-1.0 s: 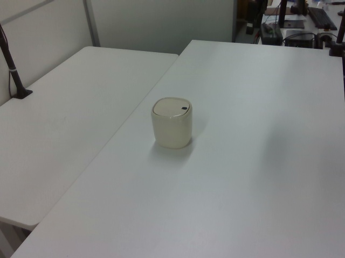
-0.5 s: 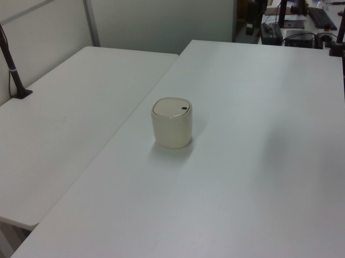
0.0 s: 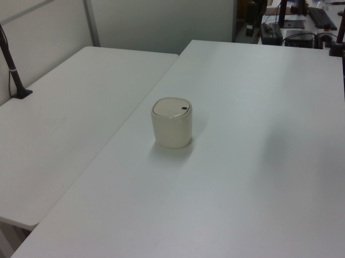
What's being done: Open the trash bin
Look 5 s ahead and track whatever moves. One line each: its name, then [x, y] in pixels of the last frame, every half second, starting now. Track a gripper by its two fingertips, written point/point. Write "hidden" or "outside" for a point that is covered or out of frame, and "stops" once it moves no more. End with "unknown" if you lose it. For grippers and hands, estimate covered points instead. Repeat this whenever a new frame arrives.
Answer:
gripper: [257, 28]/[249, 36] [247, 40]/[242, 49] [218, 63]/[215, 67] [192, 83]/[192, 83] [181, 101]/[181, 101] [179, 107]/[179, 107] [179, 108]/[179, 108] [179, 106]/[179, 106] [197, 67]/[196, 67] [236, 43]/[222, 48] [263, 26]/[247, 31]

